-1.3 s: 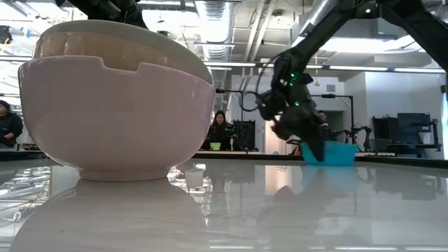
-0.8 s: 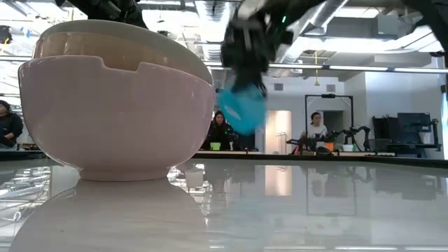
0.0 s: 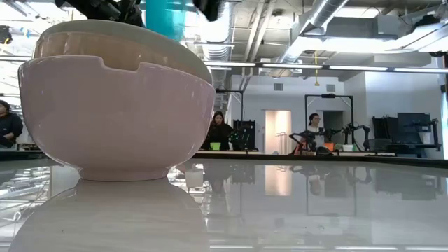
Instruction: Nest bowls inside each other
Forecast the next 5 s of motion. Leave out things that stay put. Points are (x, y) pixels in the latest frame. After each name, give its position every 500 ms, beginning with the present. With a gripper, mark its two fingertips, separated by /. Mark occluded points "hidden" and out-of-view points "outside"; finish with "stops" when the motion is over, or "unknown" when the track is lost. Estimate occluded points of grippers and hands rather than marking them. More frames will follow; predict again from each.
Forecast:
small blue bowl: (166, 15) hidden (158, 59) (157, 55) hidden hidden hidden hidden hidden hidden hidden
beige bowl: (122, 76) (122, 76) (146, 85) (145, 91) (145, 89) (145, 89) (145, 89) (145, 89) (145, 89) (145, 100) (145, 100)
pink notched bowl: (116, 118) (116, 118) (143, 122) stops
left gripper: (153, 39)/(137, 45) (150, 39)/(136, 45) (157, 42)/(139, 50) (157, 45)/(140, 55) (159, 42)/(141, 48) (127, 8)/(92, 13) (138, 9)/(126, 3) (123, 37)/(110, 40) (111, 50)/(99, 59) (118, 57)/(108, 63) (134, 28)/(131, 33)
right gripper: (162, 7)/(172, 6) (155, 59)/(165, 59) (168, 74)/(178, 74) (168, 80)/(183, 83) (165, 29)/(175, 27) (159, 9)/(166, 13) outside outside outside outside outside

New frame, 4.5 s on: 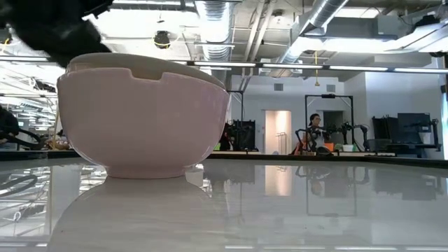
left gripper: (118, 57)/(108, 63) (134, 28)/(131, 33) (110, 42)/(108, 47) (111, 53)/(108, 59) (105, 70)/(102, 81) (107, 81)/(104, 94) (113, 88)/(111, 99) stops
right gripper: outside outside (358, 25)/(360, 39) (367, 34)/(364, 50) (363, 61)/(363, 77) (361, 73)/(360, 87) (361, 91)/(360, 101) stops

